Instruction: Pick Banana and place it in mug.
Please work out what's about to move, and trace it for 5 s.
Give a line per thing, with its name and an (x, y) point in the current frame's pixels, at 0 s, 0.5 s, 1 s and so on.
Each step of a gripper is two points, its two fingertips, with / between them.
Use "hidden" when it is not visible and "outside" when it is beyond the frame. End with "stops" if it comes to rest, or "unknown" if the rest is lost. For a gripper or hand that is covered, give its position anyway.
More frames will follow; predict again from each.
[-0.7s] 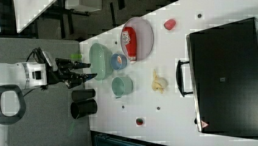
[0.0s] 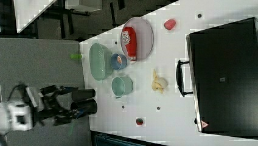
peeled yellow toy banana: (159, 83) (159, 83) (159, 83) (159, 83) (150, 82) (140, 80) (127, 80) (108, 83) (94, 86) (104, 88) (113, 89)
black robot gripper: (78, 88)/(84, 112) (121, 87)/(131, 101) (145, 88)/(155, 96) (154, 91)/(161, 94) (147, 89)/(153, 92) (136, 87)/(142, 89) (123, 87)/(128, 89) (106, 90)/(111, 92) (92, 93)/(98, 95) (100, 94)/(105, 97) (108, 96)/(113, 98)

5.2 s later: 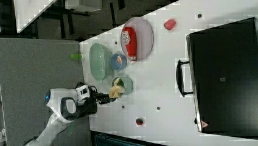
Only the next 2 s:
peeled yellow toy banana: (117, 90) (119, 89) (121, 88) stops
black robot gripper: (112, 96)/(116, 99) (101, 87)/(107, 96) (90, 78)/(98, 94) (90, 77)/(99, 97) (96, 82)/(104, 104)

